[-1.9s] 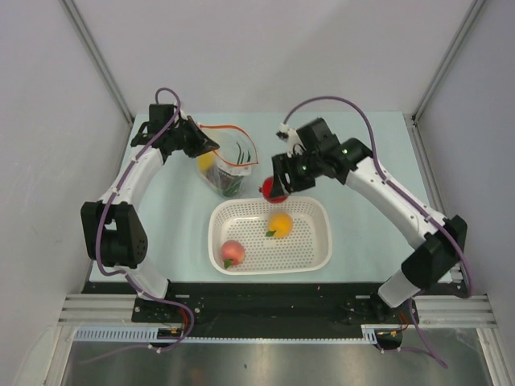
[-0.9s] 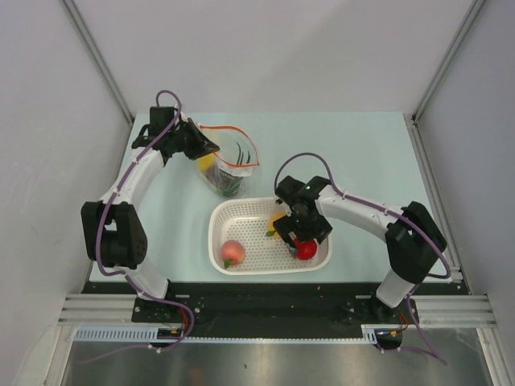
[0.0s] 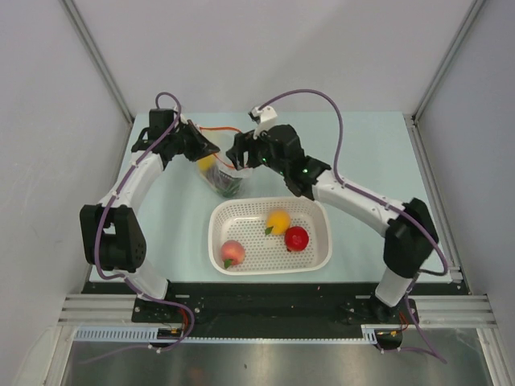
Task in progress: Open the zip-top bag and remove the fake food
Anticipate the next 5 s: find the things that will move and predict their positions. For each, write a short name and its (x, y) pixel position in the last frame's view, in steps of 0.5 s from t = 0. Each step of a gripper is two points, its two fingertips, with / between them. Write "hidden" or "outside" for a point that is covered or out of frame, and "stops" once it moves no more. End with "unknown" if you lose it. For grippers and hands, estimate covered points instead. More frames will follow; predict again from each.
green onion: (233, 171) (233, 171) (233, 173) (232, 174) (232, 175) (232, 175) (231, 175) (233, 171) (234, 161) (238, 147) (252, 133)
bunch of dark red grapes: (224, 179) (224, 179) (224, 179) (224, 179) (224, 179) (224, 179) (224, 179) (228, 179) (231, 180) (233, 179) (235, 180)
robot's left gripper: (218, 149)/(218, 149) (219, 149)/(219, 149) (220, 150)/(220, 150) (225, 151)/(225, 151) (225, 153)/(225, 153) (225, 153)/(225, 153) (229, 155)/(229, 155) (227, 154)/(227, 154) stops
robot's right gripper: (228, 153)/(247, 144) (218, 136)/(224, 135) (229, 158)/(239, 157) (231, 164)/(245, 163) (236, 168)/(244, 168) (237, 170)/(248, 171) (231, 170)/(241, 172) (231, 165)/(231, 165) (224, 139)/(225, 139) (223, 118)/(224, 118) (251, 96)/(251, 96)

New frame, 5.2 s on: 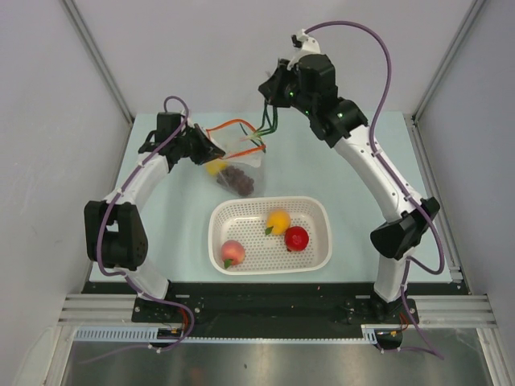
green onion: (257, 129) (267, 106) (277, 172) (280, 210) (288, 239) (290, 250) stops
robot's left gripper: (223, 153)/(223, 153) (218, 152)/(218, 152) (215, 148)/(215, 148) (215, 148)/(215, 148) (214, 148)/(214, 148) (214, 148)/(214, 148) (215, 148)/(215, 148) (216, 148)/(216, 148) (229, 149)/(229, 149) (233, 148)/(233, 148) (236, 140)/(236, 140)
robot's right gripper: (260, 88)/(261, 88) (278, 67)/(279, 67) (290, 145)/(290, 144) (279, 184)/(279, 184) (288, 210)/(289, 210) (282, 225)/(283, 225) (280, 228)/(295, 225) (268, 180)/(286, 175) (237, 133)/(244, 132) (237, 149)/(239, 149) (239, 160)/(242, 160)

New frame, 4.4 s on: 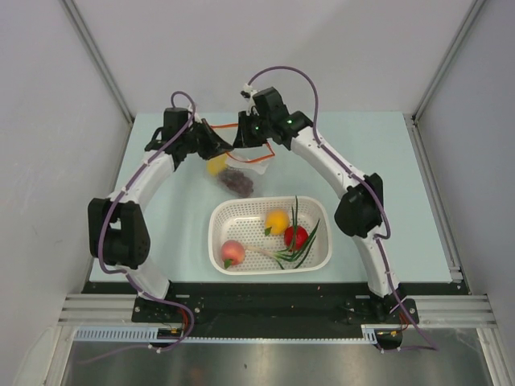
bunch of dark red grapes: (237, 182) (236, 182) (236, 182) (236, 182) (235, 182) (231, 182) (230, 177) (233, 167) (236, 157) (237, 156) (238, 153)
yellow mango: (216, 163) (216, 164) (216, 164) (216, 164) (216, 164) (213, 164) (216, 164) (230, 163) (244, 162) (237, 164) (227, 167)
robot's left gripper: (233, 147)/(233, 147) (236, 139)/(236, 139) (235, 142)/(235, 142) (234, 144)/(234, 144) (233, 147)/(233, 147) (230, 147)/(230, 147) (225, 148)/(225, 148) (215, 144)/(215, 144) (215, 146)/(215, 146) (213, 141)/(213, 141) (228, 146)/(228, 146)
robot's right gripper: (235, 146)/(237, 145) (241, 158)/(243, 158) (238, 173)/(243, 172) (237, 177)/(244, 176) (229, 181)/(243, 179) (231, 180)/(232, 180) (227, 165)/(228, 165) (229, 136)/(230, 136) stops

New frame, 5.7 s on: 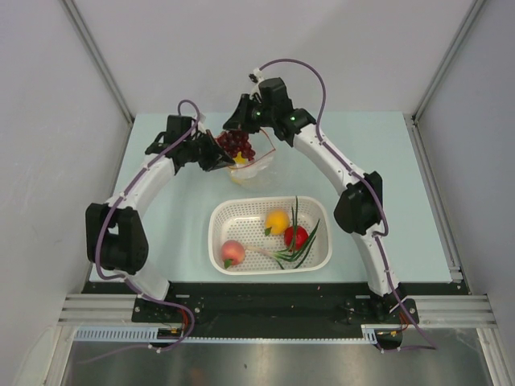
clear zip-top bag with orange zipper: (249, 159) (246, 158) (243, 158) (240, 157) (234, 161) (232, 163) (232, 162) (232, 162) (242, 161) (250, 162) (253, 162)
bunch of dark red grapes: (236, 145) (248, 163) (263, 185) (276, 212) (253, 227) (253, 237) (266, 238) stops
yellow mango: (238, 166) (236, 164) (234, 161) (232, 159) (219, 167) (213, 171) (213, 171) (213, 171) (222, 171) (231, 172) (232, 175)
orange with green leaf: (277, 222) (277, 222) (277, 222) (277, 222) (277, 222) (279, 221) (286, 217) stops
robot's left gripper: (234, 163)/(234, 163) (227, 158)/(227, 158) (224, 153)/(224, 153) (222, 152)/(222, 152) (221, 150)/(221, 150) (219, 153)/(219, 153) (218, 153)/(218, 153) (219, 151)/(219, 151) (231, 149)/(231, 149) (241, 151)/(241, 151) (248, 146)/(248, 146)
robot's right gripper: (224, 128)/(225, 128) (230, 123)/(231, 123) (236, 130)/(237, 131) (267, 197)/(268, 196) (247, 218)/(248, 217) (243, 227)/(243, 227) (263, 221)/(271, 218) (264, 199)/(279, 192) (248, 147)/(261, 144) (240, 146)/(246, 148) (251, 151)/(257, 154)

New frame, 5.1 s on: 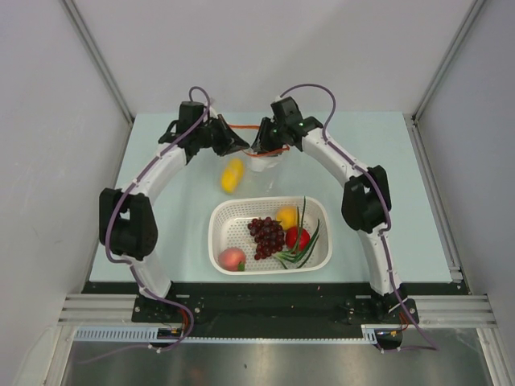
clear zip-top bag with orange zipper: (253, 162) (254, 159) (251, 165) (251, 169) (251, 170) (262, 163) (266, 162) (263, 164) (259, 168) stops
yellow mango: (233, 175) (235, 164) (237, 177) (240, 186) (240, 188) (251, 174) (253, 169) (251, 171) (248, 173) (247, 175) (253, 174)
robot's left gripper: (249, 146)/(249, 146) (258, 140)/(258, 140) (268, 144)/(268, 144) (278, 149)/(278, 149) (276, 157)/(276, 157) (274, 152)/(274, 152) (274, 152)/(274, 152) (276, 154)/(276, 154) (278, 157)/(278, 157) (278, 161)/(278, 161) (271, 158)/(271, 158)
robot's right gripper: (250, 152)/(257, 154) (244, 161)/(251, 164) (244, 165)/(255, 172) (243, 173)/(256, 182) (243, 177)/(256, 185) (258, 154)/(273, 159) (254, 157)/(268, 166) (252, 163)/(264, 176) (248, 160)/(260, 172) (250, 165)/(257, 171) (256, 157)/(264, 160)

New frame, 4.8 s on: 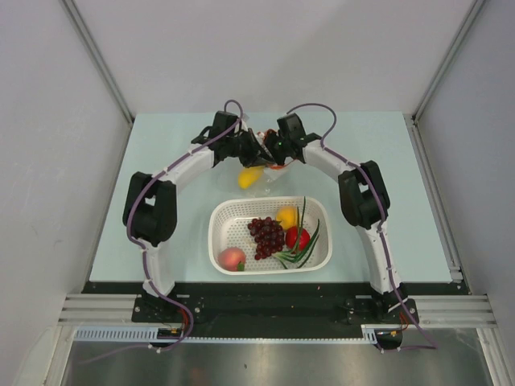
clear zip-top bag with orange zipper: (261, 169) (262, 167) (258, 166) (254, 165) (230, 157) (204, 154) (200, 148) (217, 139) (225, 135) stops
yellow mango: (251, 175) (257, 171) (256, 156) (252, 138) (266, 144) (260, 202) (254, 237) (248, 240) (238, 235) (238, 231) (237, 228)
robot's left gripper: (273, 161)/(273, 161) (266, 157)/(266, 157) (247, 150)/(247, 150) (248, 157)/(248, 157) (222, 146)/(222, 146) (189, 140)/(189, 140) (172, 143)/(184, 126) (180, 140)/(194, 122) (180, 153)/(196, 137) (227, 165)/(248, 157) (247, 190)/(265, 188)
robot's right gripper: (253, 161)/(261, 165) (257, 155)/(266, 156) (254, 155)/(263, 154) (249, 121)/(259, 119) (261, 115)/(272, 113) (254, 193)/(263, 187) (242, 228)/(249, 220) (233, 229)/(241, 221) (231, 231)/(246, 217) (254, 209)/(277, 194) (303, 215)/(328, 211)

